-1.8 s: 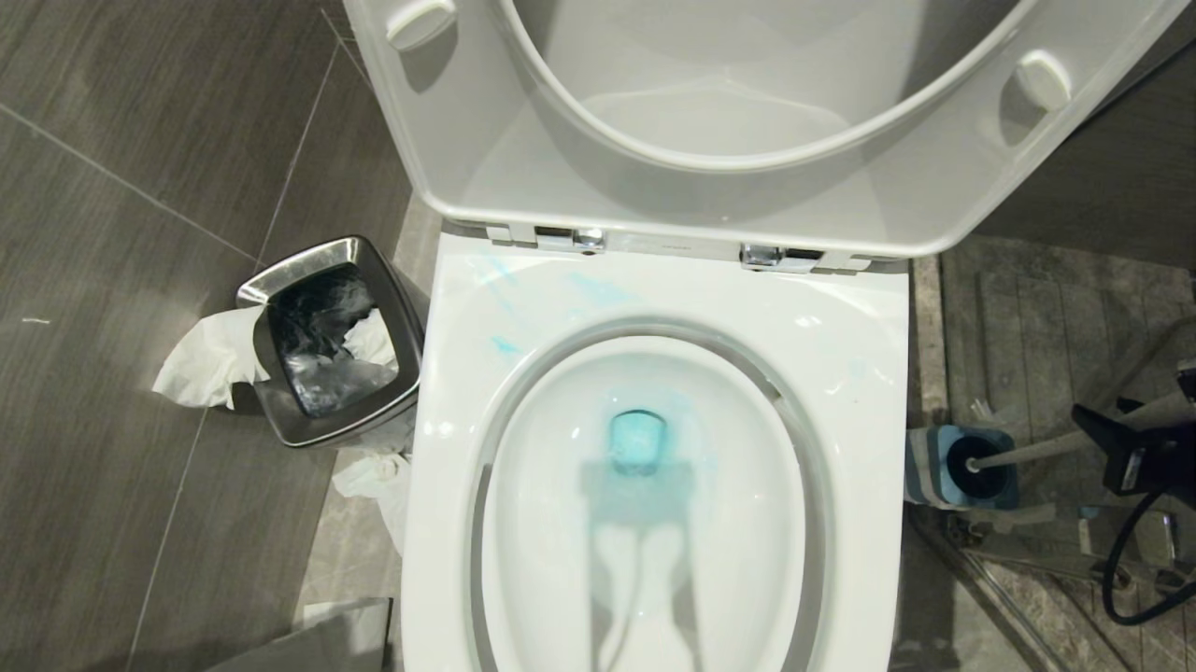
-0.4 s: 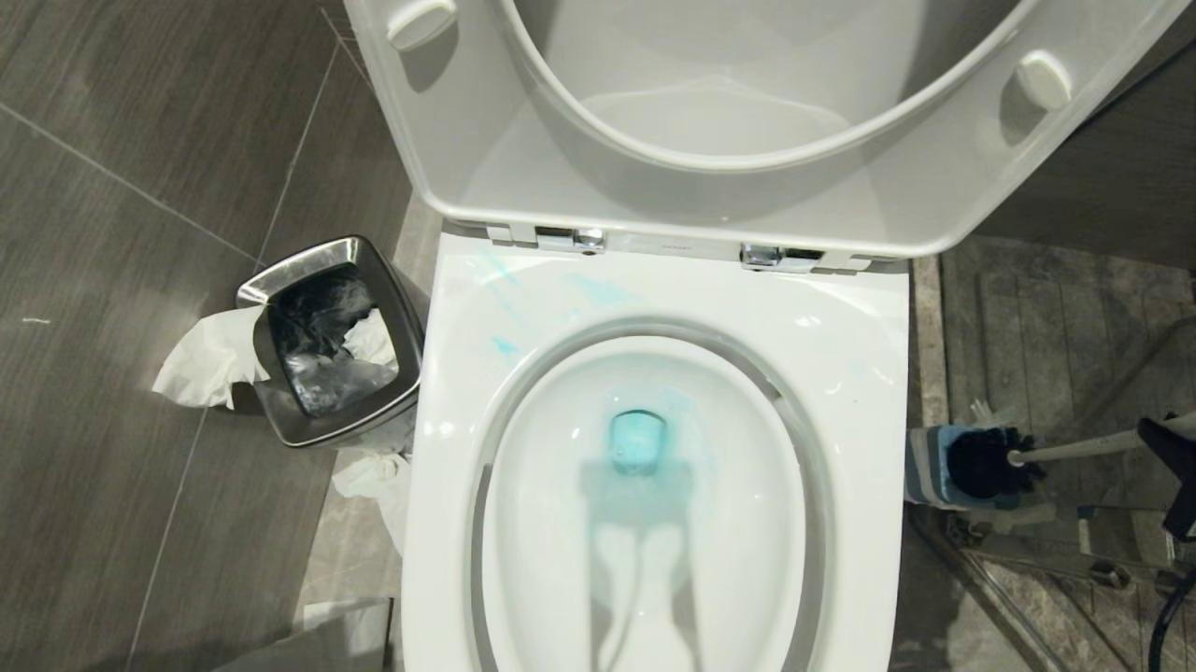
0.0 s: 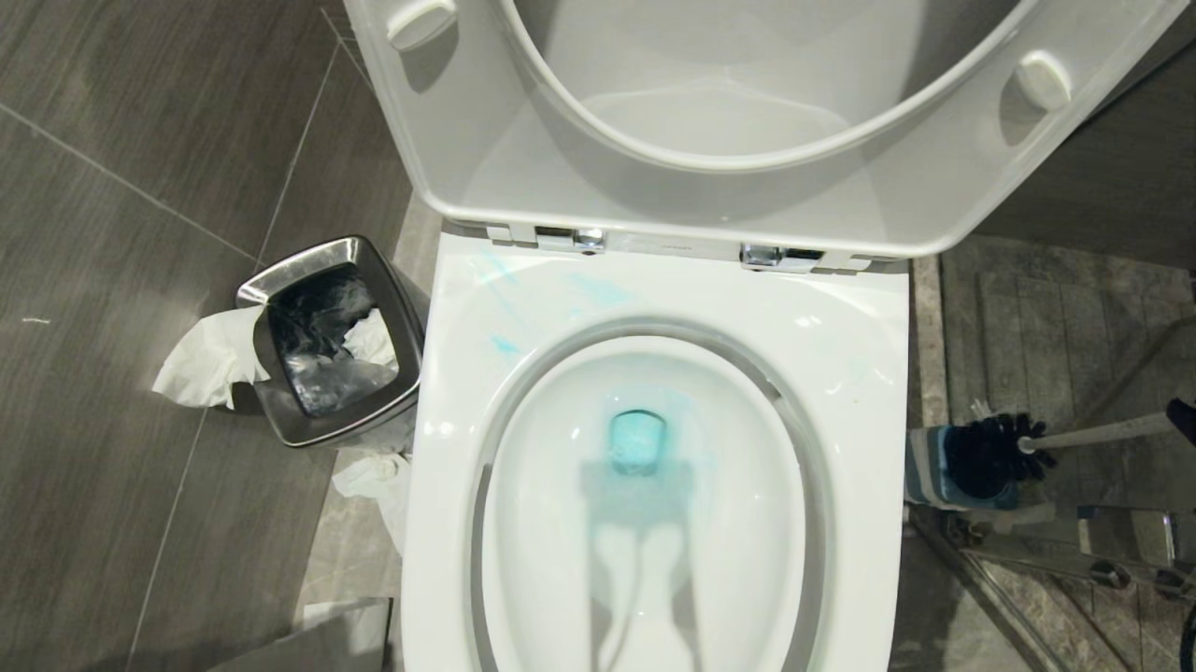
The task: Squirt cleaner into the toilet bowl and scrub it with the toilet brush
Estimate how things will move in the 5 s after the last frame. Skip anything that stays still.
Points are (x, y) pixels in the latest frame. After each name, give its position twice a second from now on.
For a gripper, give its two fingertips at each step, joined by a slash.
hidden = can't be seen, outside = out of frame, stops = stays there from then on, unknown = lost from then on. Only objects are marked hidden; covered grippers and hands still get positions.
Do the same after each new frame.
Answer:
toilet brush with white handle: (1073, 444) (1078, 440) (1097, 433) (1112, 415) (1121, 397) (1123, 390) (1125, 393) (1125, 400) (1122, 410) (1118, 421) (1102, 407)
robot's right gripper: (1185, 408)/outside outside outside outside outside outside outside outside outside outside outside

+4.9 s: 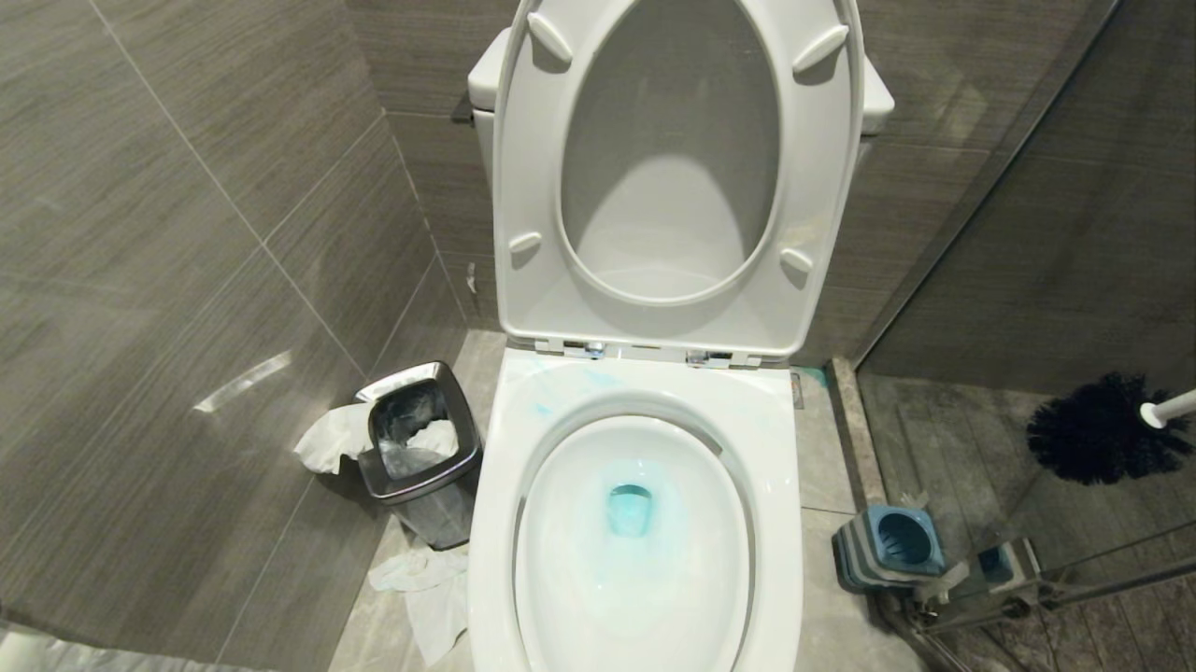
toilet brush with white handle: (1114, 426) (1070, 357) (1007, 259) (901, 210) (785, 260) (713, 361) (676, 404) (650, 437) (641, 425) (673, 356) (658, 389)
robot's right gripper: outside outside (1098, 160)/(1120, 161) (905, 174)/(925, 175) (776, 252)/(794, 251) (712, 336)/(729, 335) (682, 368)/(695, 367) (647, 412)/(658, 411) (641, 393)/(653, 392) (683, 322)/(698, 322) (659, 358)/(673, 357)

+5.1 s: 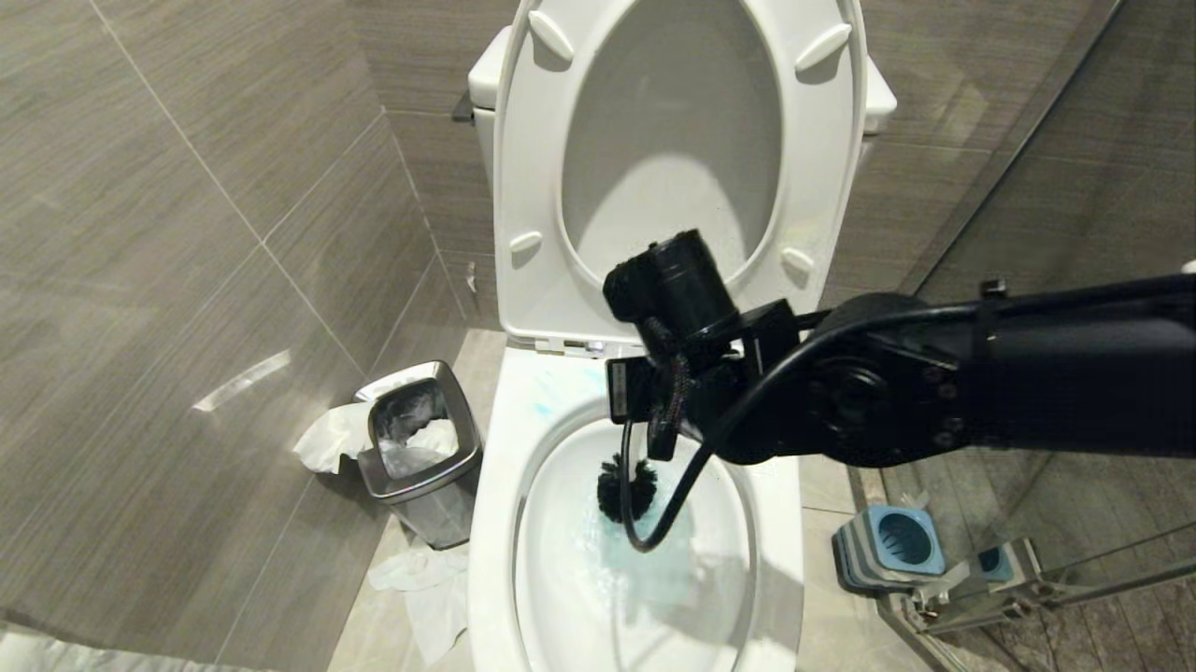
toilet brush with white handle: (650, 405) (638, 446) (643, 424) (703, 359) (701, 362) (673, 385) (645, 409) (634, 415) (699, 345) (752, 281) (752, 280)
robot's right gripper: (646, 374)/(660, 373) (647, 425)/(659, 423) (644, 403)/(657, 402) (710, 348)/(728, 346) (708, 353)/(726, 352) (658, 406)/(672, 406) (642, 432)/(653, 433) (642, 394)/(656, 395) (720, 341)/(739, 342) (743, 297)/(763, 298) (741, 296)/(762, 297)

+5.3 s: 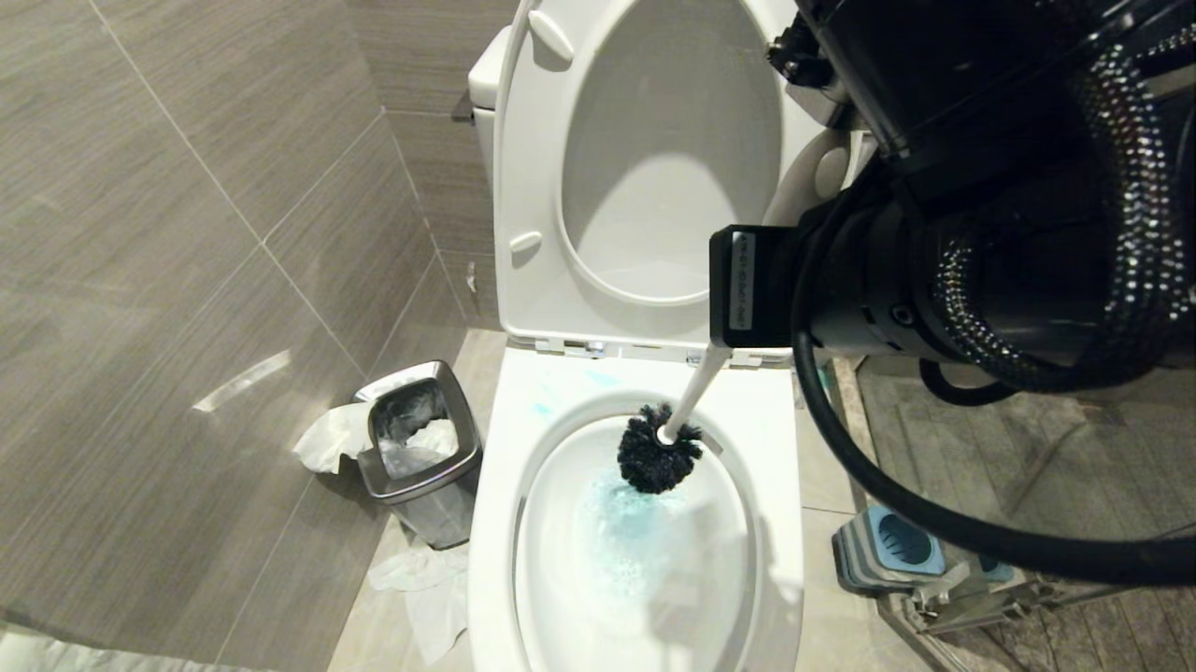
toilet brush with white handle: (746, 284) (716, 329) (659, 370) (626, 415) (611, 463) (678, 488) (707, 445) (638, 418) (579, 473) (666, 525) (756, 469)
robot's right gripper: (736, 298)/(757, 299) (719, 323)/(738, 322) (663, 369)/(678, 368) (602, 382)/(616, 380) (599, 432)/(614, 429) (682, 472)/(698, 468) (729, 428)/(745, 427) (652, 380)/(667, 379) (578, 448)/(594, 445) (663, 500)/(681, 495) (774, 460)/(792, 458)

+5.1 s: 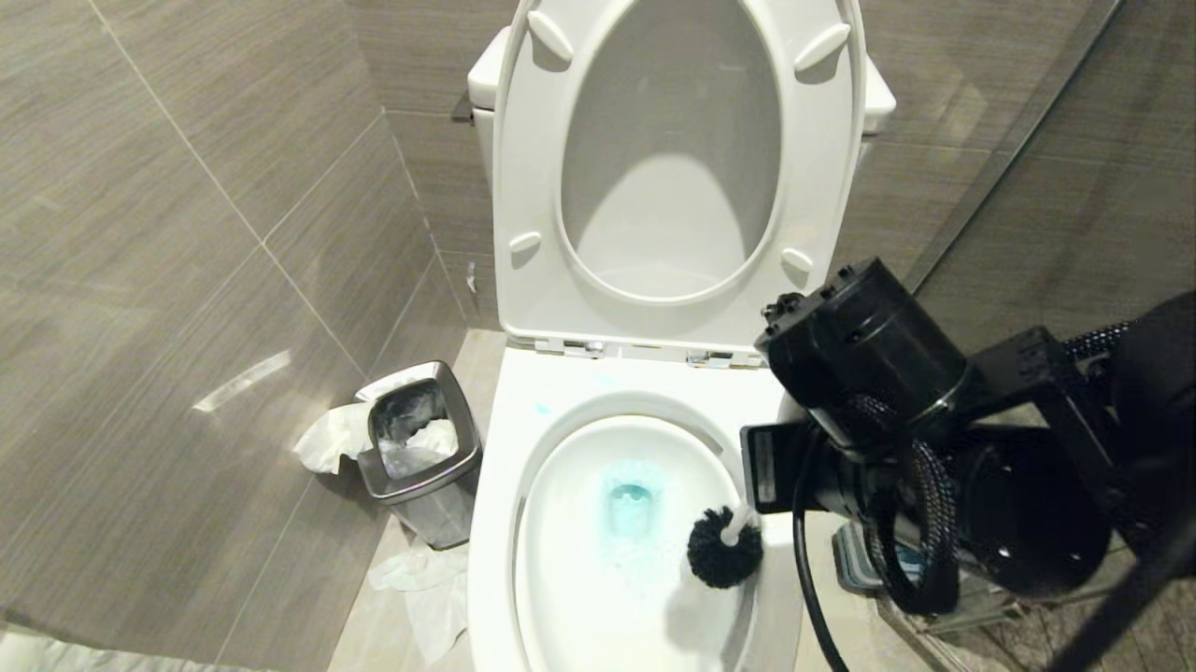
toilet brush with white handle: (768, 461) (686, 393) (587, 430) (630, 489) (721, 449) (708, 375) (619, 407) (628, 489) (731, 491) (719, 422) (632, 399)
robot's right gripper: (773, 445)/(790, 444) (690, 373)/(704, 373) (587, 400)/(601, 398) (623, 472)/(639, 469) (741, 436)/(756, 435) (717, 360)/(731, 360) (618, 384)/(632, 382) (618, 471)/(634, 468) (731, 468)/(747, 466) (726, 407)/(740, 407) (643, 383)/(656, 382)

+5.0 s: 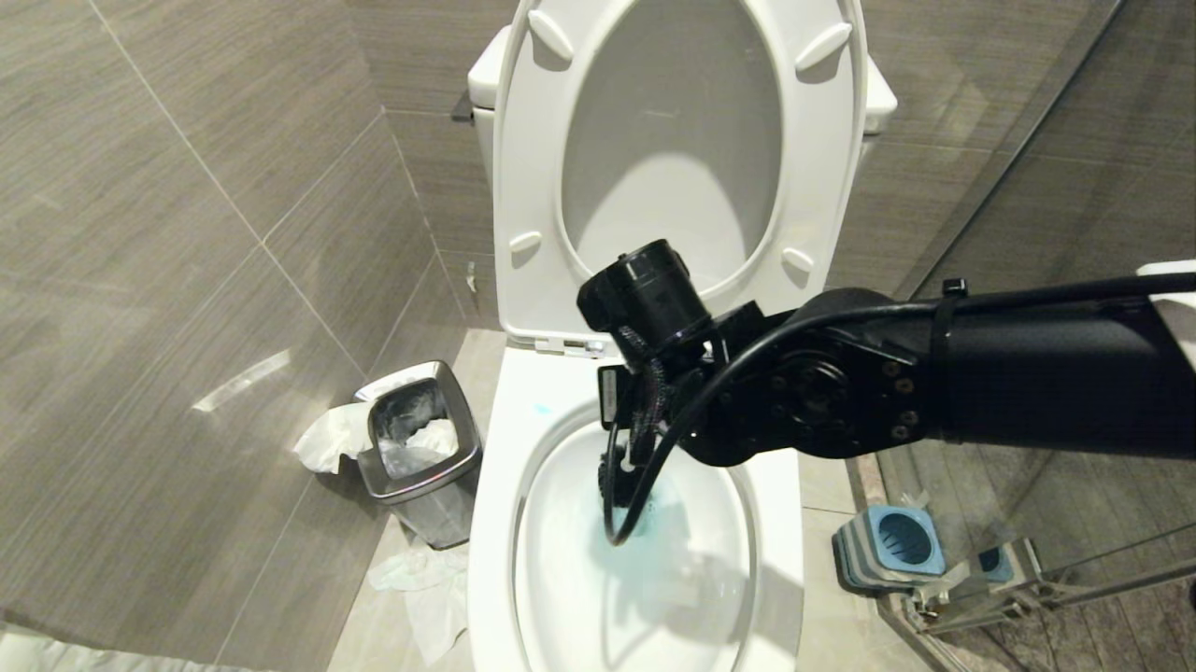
toilet brush with white handle: (632, 399) (606, 483) (682, 526) (754, 460) (716, 383) (658, 391) (674, 389) (656, 405) (630, 442) (651, 392) (727, 345)
robot's right gripper: (643, 383)/(656, 382) (597, 452)/(612, 449) (698, 509)/(714, 506) (771, 442)/(787, 441) (722, 360)/(736, 360) (663, 364)/(676, 364) (672, 367)/(686, 366) (663, 378)/(677, 377) (634, 411)/(647, 410) (655, 375)/(669, 375) (734, 333)/(752, 332)

